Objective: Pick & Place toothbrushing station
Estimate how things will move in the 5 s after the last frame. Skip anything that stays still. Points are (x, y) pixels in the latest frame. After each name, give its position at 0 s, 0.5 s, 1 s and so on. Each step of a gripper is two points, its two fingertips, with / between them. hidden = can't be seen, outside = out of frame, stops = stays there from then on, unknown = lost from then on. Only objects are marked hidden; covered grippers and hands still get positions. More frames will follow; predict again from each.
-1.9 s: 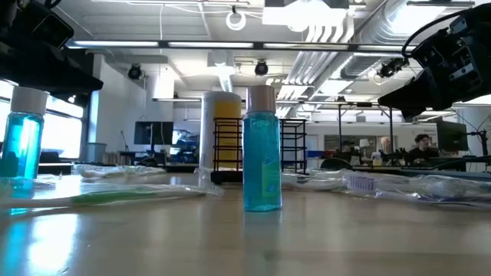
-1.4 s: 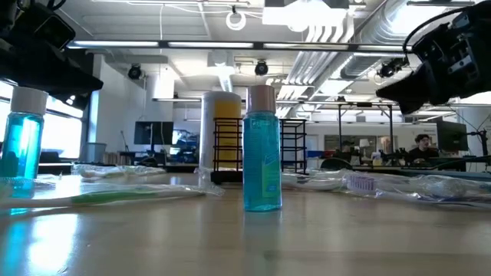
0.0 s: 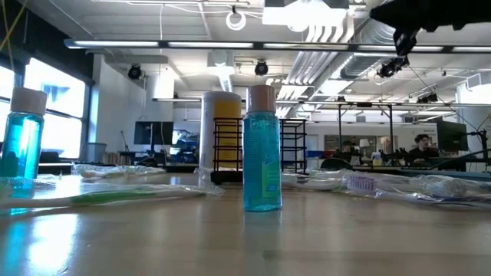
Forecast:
robot's left gripper: outside outside outside outside outside outside outside outside outside (20, 26)/outside (34, 62)/(36, 38)
robot's right gripper: (369, 11)/(368, 11) outside outside outside outside outside outside outside outside outside outside

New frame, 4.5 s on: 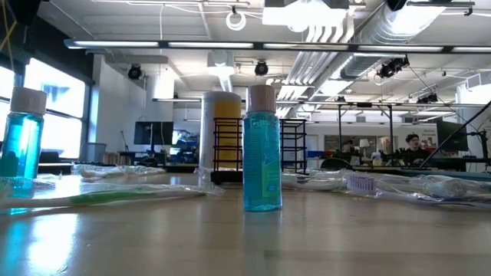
robot's left gripper: (20, 26)/outside (34, 62)/(36, 38) (29, 70)/(47, 47) (31, 68)/(74, 49) (9, 67)/(58, 57) (0, 92)/(54, 81) outside/(54, 106) outside/(54, 123) outside/(62, 123) outside/(58, 123) (8, 128)/(48, 124)

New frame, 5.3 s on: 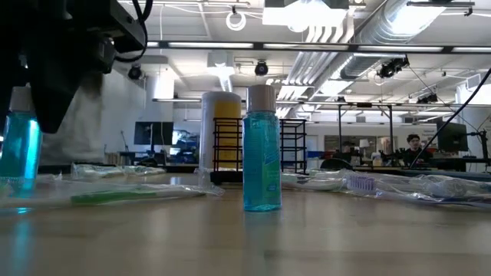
small blue mouthwash bottle: (22, 142) (20, 142) (20, 139) (21, 132) (102, 33) (185, 21) (217, 48) (236, 78) hidden hidden hidden
robot's left gripper: (4, 136)/(43, 133) outside/(38, 151) outside/(36, 151) (1, 147)/(18, 146) (87, 23)/(99, 16) (188, 28)/(198, 23) (231, 63)/(238, 58) (241, 96)/(249, 93) (245, 111)/(253, 109) (246, 128)/(253, 127) (244, 139)/(251, 138)
robot's right gripper: outside outside outside outside outside outside outside (432, 5)/(432, 5) (429, 12)/(429, 12) (429, 15)/(429, 15) (428, 25)/(428, 25)

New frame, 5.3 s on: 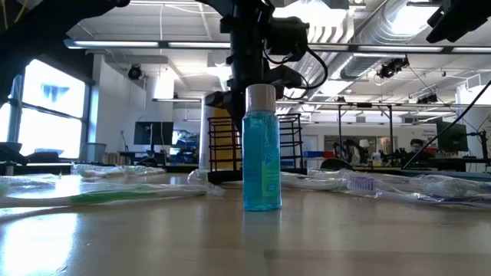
robot's left gripper: (242, 139)/(249, 138) (246, 120)/(252, 119) (250, 123)/(254, 121) (252, 121)/(252, 120) (248, 133)/(246, 132) (245, 143)/(243, 143) (250, 149)/(247, 150) (252, 147)/(249, 147) (257, 143)/(254, 143) stops

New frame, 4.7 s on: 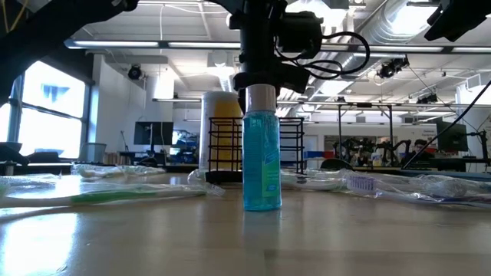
robot's left gripper: (257, 142)/(255, 142) (257, 140)/(255, 140) (265, 122)/(263, 121) (266, 92)/(266, 89) (237, 66)/(237, 54) (225, 27)/(221, 4) outside (130, 14)/outside (97, 58)/(75, 38) (114, 52)/(91, 33) (114, 56)/(98, 35)
robot's right gripper: (429, 40)/(429, 40) (429, 40)/(429, 40) (429, 40)/(429, 40) (429, 40)/(429, 40) (429, 53)/(429, 53) (422, 71)/(421, 77) (411, 90)/(414, 96) (369, 116)/(377, 121) (357, 157)/(369, 159) (351, 176)/(362, 175) (358, 189)/(366, 188)

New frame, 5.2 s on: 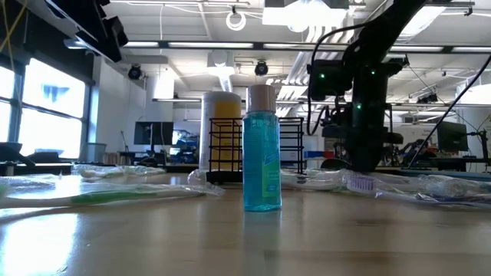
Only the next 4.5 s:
plastic-wrapped toothbrush: (370, 177) (379, 163) (372, 100) (344, 50) hidden hidden (292, 1) (279, 1) stops
robot's left gripper: (119, 60)/(105, 41) (125, 60)/(112, 43) (143, 53)/(130, 39) (191, 23)/(185, 6) outside outside outside outside outside outside
robot's right gripper: (368, 189)/(370, 189) (383, 165)/(383, 165) (362, 98)/(363, 99) (315, 0)/(315, 1) outside outside outside outside outside outside/(273, 2)

